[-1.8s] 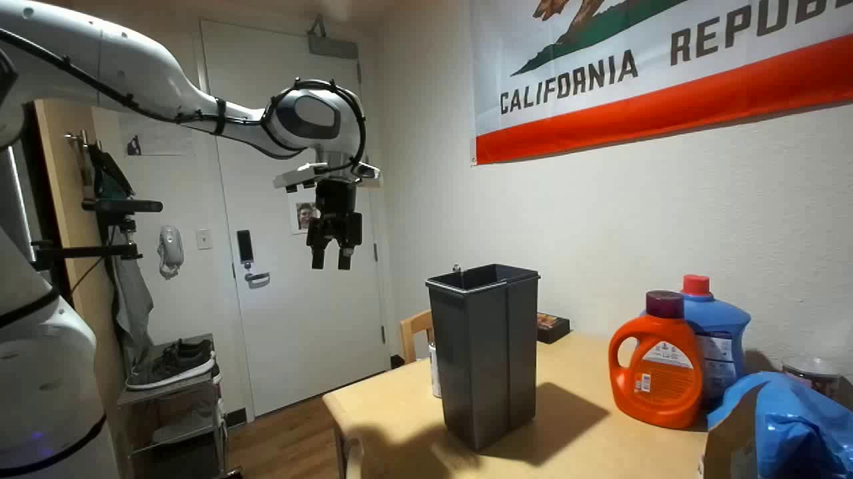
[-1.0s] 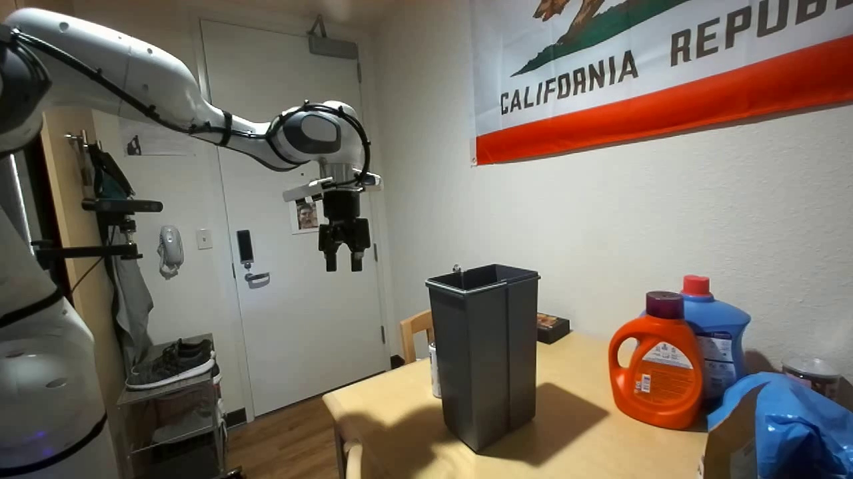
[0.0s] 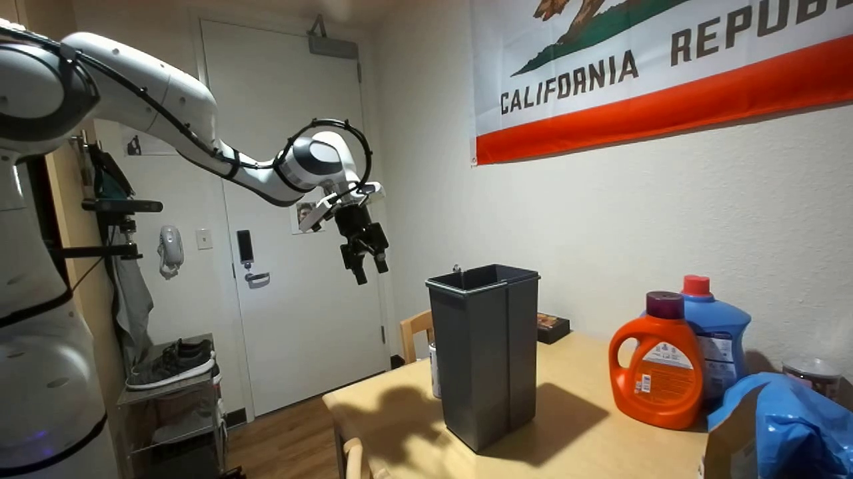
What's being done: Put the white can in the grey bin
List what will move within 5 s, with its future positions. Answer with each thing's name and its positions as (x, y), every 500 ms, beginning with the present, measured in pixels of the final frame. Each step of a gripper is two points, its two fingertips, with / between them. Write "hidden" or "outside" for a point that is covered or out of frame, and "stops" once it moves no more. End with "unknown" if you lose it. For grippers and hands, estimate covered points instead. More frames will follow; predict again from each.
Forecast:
gripper: (384, 272)/(364, 282) (382, 278)/(362, 287) (385, 294)/(367, 302) (395, 307)/(374, 313) (399, 316)/(375, 322) (401, 309)/(370, 319) (401, 299)/(367, 307) (400, 302)/(365, 308) (403, 311)/(369, 312) (422, 323)/(388, 322) (427, 320)/(395, 322)

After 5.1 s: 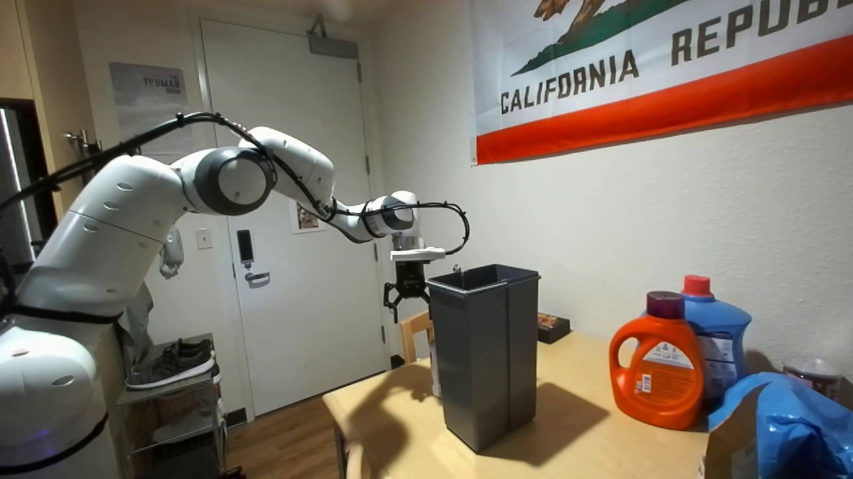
white can: (443, 370) (443, 370) (443, 370) (443, 370) (443, 370) (443, 369) (443, 366) (439, 335) (436, 288) (431, 265) (425, 245)
gripper: (430, 320)/(398, 323) (439, 330)/(407, 334) (449, 324)/(418, 330) (453, 333)/(423, 339) (455, 340)/(426, 346) (450, 351)/(426, 356) (450, 349)/(431, 353) (446, 320)/(428, 326) (443, 272)/(426, 279) (434, 235)/(416, 245) (422, 214)/(404, 226)

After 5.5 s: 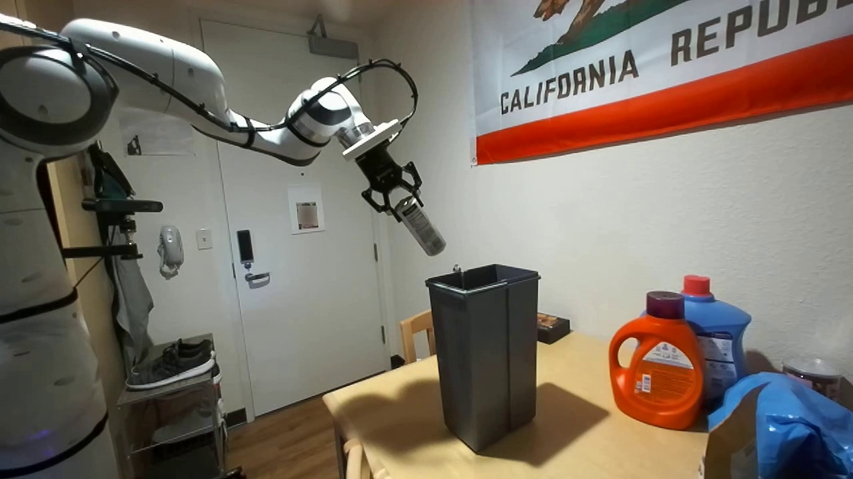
white can: (420, 226) (430, 231) (437, 238) (439, 258) (446, 271) (458, 288) (465, 298) hidden hidden hidden hidden
gripper: (421, 207)/(402, 221) (431, 210)/(410, 224) (440, 219)/(417, 231) (444, 240)/(419, 249) (452, 255)/(427, 262) (466, 277)/(440, 281) (477, 287)/(451, 289) (485, 280)/(448, 283) (485, 262)/(447, 267) (454, 223)/(418, 234) (412, 226)/(379, 238)

